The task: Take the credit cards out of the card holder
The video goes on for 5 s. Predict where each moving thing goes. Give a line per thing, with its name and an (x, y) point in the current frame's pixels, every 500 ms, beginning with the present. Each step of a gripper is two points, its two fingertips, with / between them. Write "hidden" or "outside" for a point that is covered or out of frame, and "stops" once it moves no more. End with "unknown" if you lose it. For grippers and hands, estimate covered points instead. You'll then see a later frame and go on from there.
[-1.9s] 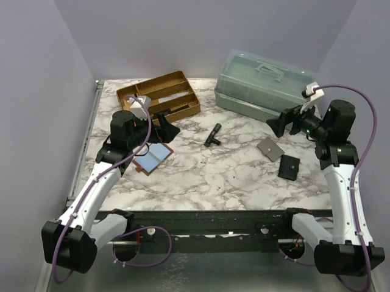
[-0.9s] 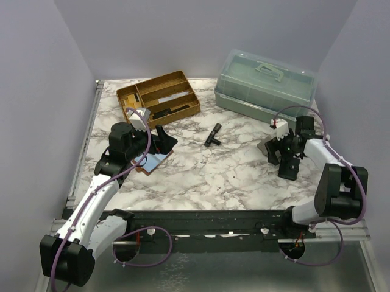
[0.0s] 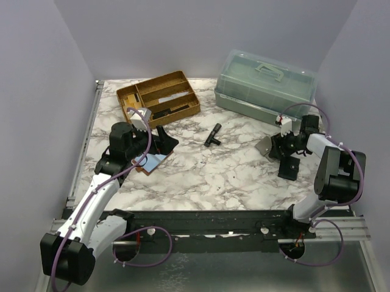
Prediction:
grey card holder: (268, 148) (259, 143) (251, 142) (249, 144) (248, 145) (247, 147) (246, 148) (240, 153) (241, 154) stops
robot's left gripper: (162, 138)/(178, 141) (173, 141)/(186, 145) (203, 160)/(215, 166) (219, 157)/(230, 165) (229, 150)/(241, 157) (238, 143)/(247, 146) (239, 146)/(241, 147) (235, 150)/(236, 151) (239, 153)/(239, 155) (241, 152)/(242, 154) (234, 142)/(239, 151)
robot's right gripper: (269, 155)/(279, 150) (269, 147)/(269, 146) (260, 146)/(261, 145) (258, 148)/(258, 148) (257, 149)/(257, 149) (256, 151)/(256, 150) (255, 160)/(256, 147) (251, 168)/(250, 152) (249, 170)/(246, 155) (248, 167)/(245, 156) (246, 161)/(246, 160)

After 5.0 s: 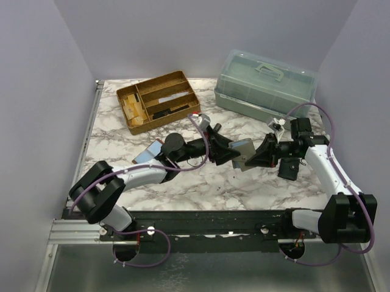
grey card holder: (243, 155) (244, 151) (245, 147) (245, 146) (246, 146) (246, 146) (245, 146) (245, 147) (245, 148) (243, 151) (242, 154)
robot's left gripper: (235, 142)/(240, 151) (217, 147)/(228, 152) (225, 155)/(246, 151) (226, 153)/(247, 148) (236, 149)/(250, 146) (239, 148)/(249, 145) (239, 150)/(245, 148) (231, 153)/(231, 153) (212, 159)/(220, 158) (205, 161)/(219, 168) (213, 158)/(224, 170)
robot's right gripper: (246, 161)/(246, 160) (247, 156)/(247, 155) (248, 154)/(249, 153) (248, 154)/(249, 153) (248, 154)/(249, 153) (249, 154)/(249, 153) (249, 154)/(249, 153) (249, 154)/(249, 153) (249, 155)/(249, 154) (248, 158)/(248, 157) (247, 161)/(247, 160)

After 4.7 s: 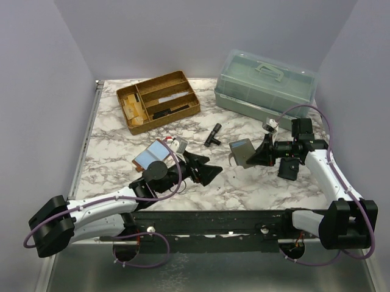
grey card holder: (243, 153) (242, 155) (242, 156) (242, 156) (242, 157) (242, 157) (242, 157) (242, 157) (239, 160) (231, 164) (223, 168)
robot's left gripper: (210, 159)/(222, 168) (212, 160)/(222, 173) (211, 160)/(221, 174) (213, 158)/(222, 173) (215, 157)/(224, 172) (225, 153)/(229, 162) (231, 158)/(233, 164) (234, 159)/(234, 160) (230, 162)/(230, 162) (222, 166)/(222, 166) (217, 172)/(217, 172)
robot's right gripper: (247, 160)/(247, 159) (247, 162)/(247, 160) (247, 162)/(247, 161) (247, 162)/(247, 161) (247, 162)/(247, 161) (246, 163)/(247, 162) (246, 164)/(246, 162) (247, 164)/(247, 163) (246, 165)/(247, 154) (246, 164)/(248, 150) (245, 165)/(245, 152)

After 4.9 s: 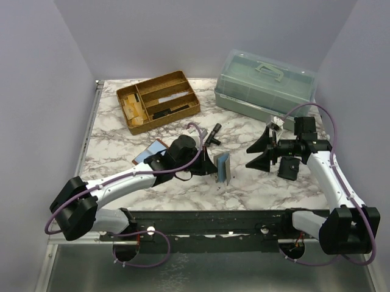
grey card holder: (222, 168) (227, 170) (225, 172) (220, 178) (217, 180) stops
robot's left gripper: (217, 170)/(217, 170) (219, 171)/(219, 171) (217, 176)/(217, 176) (206, 186)/(206, 186) (202, 187)/(203, 187) (198, 185)/(201, 184) (192, 182)/(199, 180) (188, 177)/(198, 175) (193, 177)/(200, 173) (203, 175)/(206, 173) (209, 182)/(210, 182)
robot's right gripper: (246, 164)/(247, 150) (236, 172)/(235, 163) (232, 173)/(233, 165) (229, 174)/(233, 167) (224, 177)/(227, 173) (224, 174)/(225, 172) (220, 174)/(222, 172) (210, 189)/(211, 185) (211, 190)/(212, 186) (212, 188)/(212, 187) (212, 186)/(212, 186)

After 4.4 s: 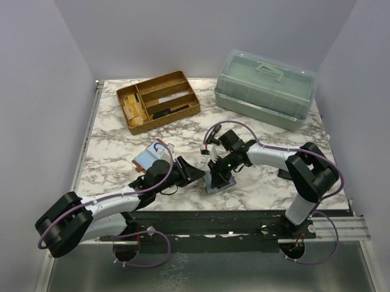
grey card holder: (218, 181) (218, 180) (217, 180) (216, 179) (216, 179) (216, 179) (216, 177) (217, 172) (217, 168) stops
black credit card: hidden hidden hidden (220, 176) (220, 176) (220, 176) (220, 174) (220, 169) (221, 166) stops
robot's left gripper: (201, 175)/(205, 172) (209, 182)/(210, 182) (205, 181)/(205, 181) (205, 181)/(205, 180) (205, 181)/(205, 180) (205, 181)/(205, 180) (204, 180)/(206, 179) (213, 172)/(217, 171) (213, 169)/(216, 168) (216, 167)/(217, 167) (216, 167)/(217, 167)
robot's right gripper: (212, 187)/(212, 187) (211, 187)/(211, 187) (217, 173)/(218, 172) (222, 168)/(225, 167) (223, 170)/(226, 168) (221, 171)/(223, 170) (221, 173)/(221, 173) (221, 167)/(221, 167) (223, 166)/(223, 165) stops

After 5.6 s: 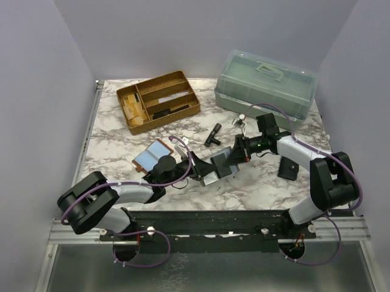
black credit card: (221, 165) (214, 165) (214, 166) (219, 165) (217, 166) (210, 167) (202, 168) (188, 147) (177, 117) (168, 102) (163, 108)
robot's left gripper: (217, 166)/(217, 166) (210, 167)/(210, 167) (210, 169)/(210, 169) (215, 167)/(215, 167) (212, 167)/(212, 167) (205, 165)/(205, 165) (197, 166)/(197, 166) (184, 148)/(184, 148) (172, 112)/(172, 112) (164, 97)/(164, 97) (161, 104)/(161, 104)
robot's right gripper: (223, 164)/(223, 164) (229, 162)/(228, 159) (230, 163)/(229, 160) (227, 166)/(226, 165) (227, 165)/(227, 165) stops

